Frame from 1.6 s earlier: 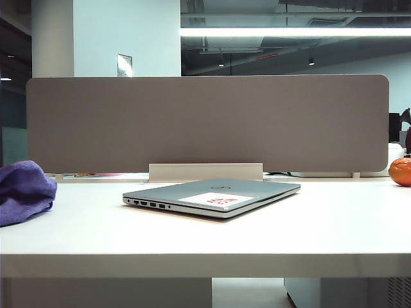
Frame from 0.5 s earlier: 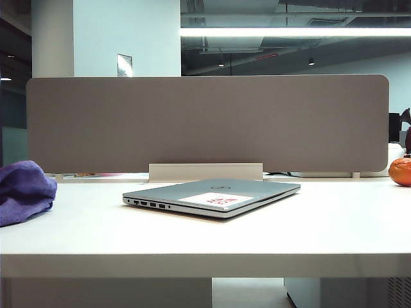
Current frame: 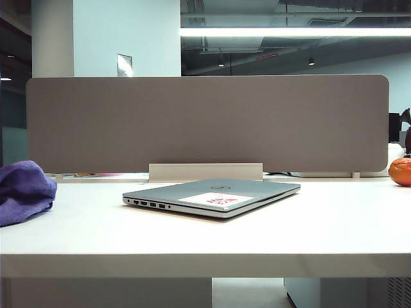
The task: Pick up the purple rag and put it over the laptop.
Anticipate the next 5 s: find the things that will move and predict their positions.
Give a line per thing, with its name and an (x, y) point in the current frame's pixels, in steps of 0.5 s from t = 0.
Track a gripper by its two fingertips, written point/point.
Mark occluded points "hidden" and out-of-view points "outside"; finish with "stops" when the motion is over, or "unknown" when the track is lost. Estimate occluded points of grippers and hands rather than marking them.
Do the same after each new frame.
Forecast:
purple rag: (22, 192) (22, 192) (22, 192) (22, 192) (22, 192) (22, 192) (22, 192) (23, 192) (27, 181) (43, 146) (120, 122)
robot's left gripper: outside outside outside outside outside outside outside outside outside (62, 85)/(64, 84) (120, 49)/(122, 49)

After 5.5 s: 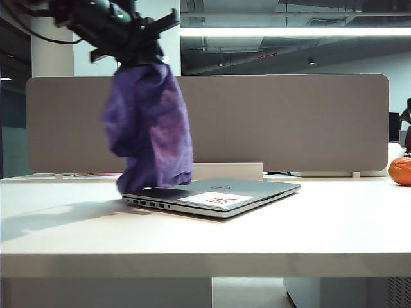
purple rag: (151, 127) (185, 131) (206, 167) (204, 170) (201, 170) (198, 171) (198, 173) stops
robot's left gripper: (164, 60)/(165, 59) (196, 58)/(198, 58) (194, 141)/(204, 139) (176, 157)/(207, 151) (185, 123)/(214, 114) (154, 164)/(189, 157) (121, 187)/(160, 182) (127, 165)/(129, 165) (117, 70)/(120, 70) (64, 32)/(66, 33) outside

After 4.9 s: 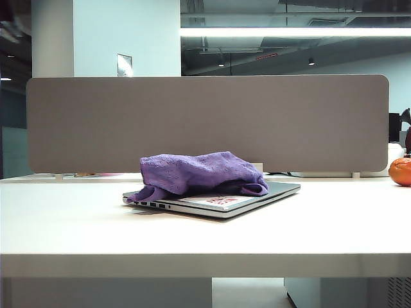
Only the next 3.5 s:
robot's left gripper: (13, 35)/(16, 36) outside outside outside outside outside stops

